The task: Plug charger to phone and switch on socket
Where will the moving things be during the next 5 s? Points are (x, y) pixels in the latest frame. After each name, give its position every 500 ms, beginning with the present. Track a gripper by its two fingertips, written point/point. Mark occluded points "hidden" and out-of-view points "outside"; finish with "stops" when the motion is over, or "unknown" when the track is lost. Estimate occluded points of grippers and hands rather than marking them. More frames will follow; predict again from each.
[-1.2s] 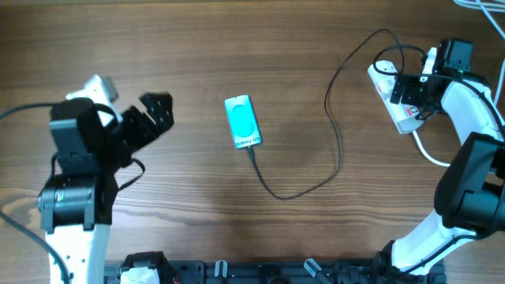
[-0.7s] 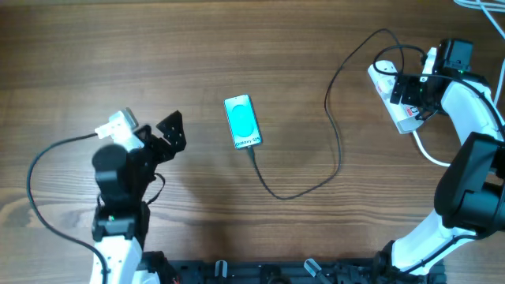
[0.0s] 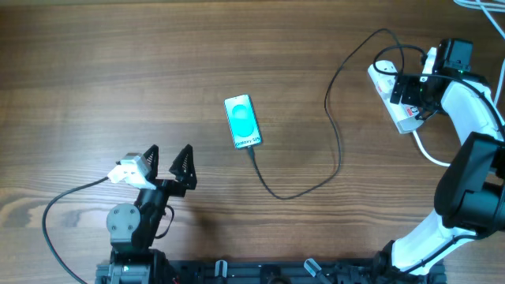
robot's right gripper: (396, 93)/(433, 101) (396, 93)/(433, 101) (396, 93)/(433, 101) (396, 93)/(433, 101) (396, 93)/(433, 101) (396, 93)/(433, 101) (428, 56)/(476, 65) (381, 60)/(428, 61) (359, 106)/(399, 105) (333, 125)/(367, 115) (334, 154)/(370, 142)

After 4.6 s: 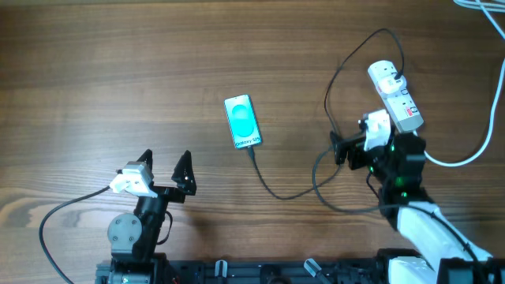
robot's right gripper: (332, 134)/(367, 123) (335, 158)/(371, 147) (345, 154)/(386, 142) (357, 148)/(400, 140) stops

